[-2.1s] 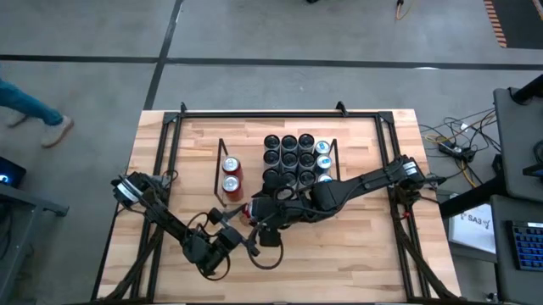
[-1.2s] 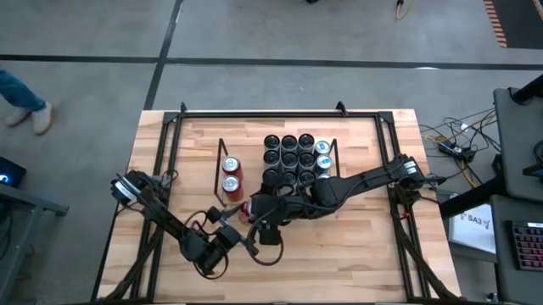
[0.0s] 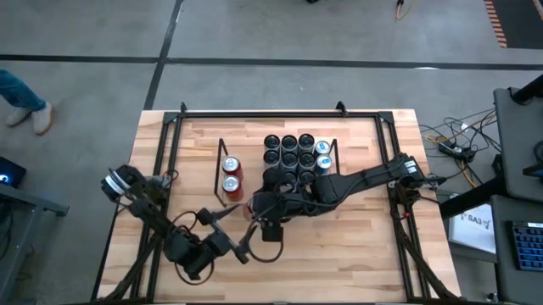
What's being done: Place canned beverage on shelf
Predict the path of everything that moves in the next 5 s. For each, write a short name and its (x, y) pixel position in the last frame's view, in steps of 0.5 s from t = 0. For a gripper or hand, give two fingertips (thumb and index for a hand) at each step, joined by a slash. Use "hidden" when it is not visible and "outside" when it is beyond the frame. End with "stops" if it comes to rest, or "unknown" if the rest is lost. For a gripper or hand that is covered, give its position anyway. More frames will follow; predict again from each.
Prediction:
red and white beverage can: (253, 209) (253, 200) (257, 193) (262, 193) (259, 192) (255, 191) stops
hand of person in blue jeans: outside outside outside outside outside outside (8, 72)/(4, 79) (19, 83)/(16, 91) (34, 97)/(30, 106) (37, 119)/(31, 128) (23, 152)/(14, 161)
robot's left gripper: (239, 206)/(256, 225) (222, 191)/(238, 212) (204, 172)/(213, 198) (210, 220)/(201, 247) (201, 225)/(185, 250) (196, 204)/(185, 231) (196, 200)/(188, 228) (197, 183)/(195, 210) stops
robot's right gripper: (253, 215)/(255, 194) (252, 207)/(253, 186) (250, 200)/(251, 180) (261, 204)/(261, 185) (255, 205)/(254, 185) (249, 204)/(247, 185) (248, 201)/(248, 183) (247, 198)/(247, 180) (247, 199)/(247, 179) (246, 196)/(247, 176) (242, 189)/(244, 169)

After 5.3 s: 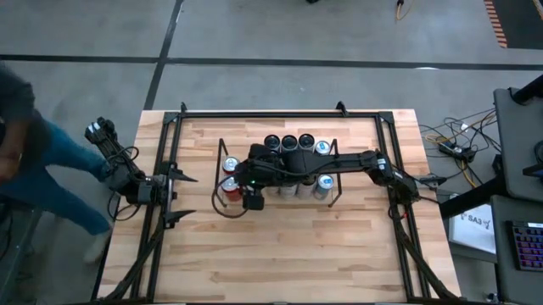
robot's right gripper: (241, 187)/(244, 166) (271, 167)/(273, 162) (274, 169)/(274, 169) (273, 176)/(273, 175) (270, 175)/(270, 175) (269, 155)/(269, 155) (268, 158)/(269, 158) (267, 162)/(268, 162) (267, 147)/(267, 147) (269, 140)/(269, 140) (267, 147)/(268, 146)

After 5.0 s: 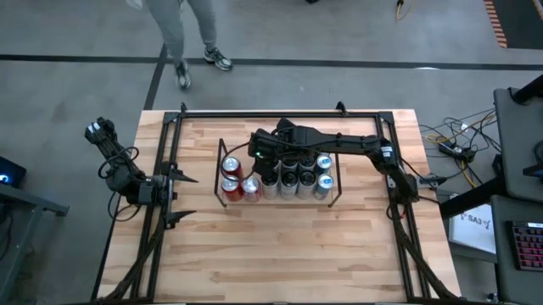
hand on the left: outside outside outside (164, 40)/(162, 47) (178, 32)/(176, 39) (193, 24)/(190, 31) (209, 60)/(207, 66) (174, 34)/(172, 40) (172, 13)/(168, 17) outside outside
hand on the right: outside outside outside outside outside (188, 16)/(193, 18) (204, 53)/(209, 53) outside outside outside outside
robot's right gripper: (267, 147)/(268, 146) (268, 144)/(268, 144) (281, 146)/(281, 146) (286, 150)/(286, 150) (286, 146)/(287, 146) (285, 148)/(285, 148) (287, 143)/(287, 143) (288, 147)/(288, 147) (285, 143)/(285, 143) (283, 145)/(283, 145) (282, 150)/(282, 150)

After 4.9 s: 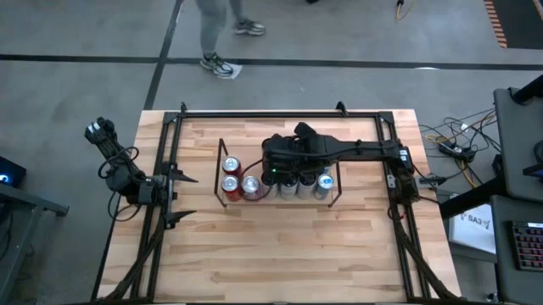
robot's left gripper: (198, 184)/(196, 211) (198, 184)/(196, 211) (200, 194)/(196, 221) (212, 216)/(201, 242) (227, 193)/(216, 216) (209, 198)/(191, 218) (210, 182)/(199, 204) (214, 180)/(206, 202) (218, 176)/(214, 197) stops
robot's right gripper: (282, 147)/(283, 147) (283, 161)/(283, 161) (295, 169)/(296, 169) (310, 181)/(311, 180) (325, 178)/(325, 177) (326, 177)/(326, 177) (331, 175)/(332, 175) (337, 178)/(337, 178) (344, 175)/(344, 175) (343, 170)/(343, 170) (343, 170)/(343, 170)

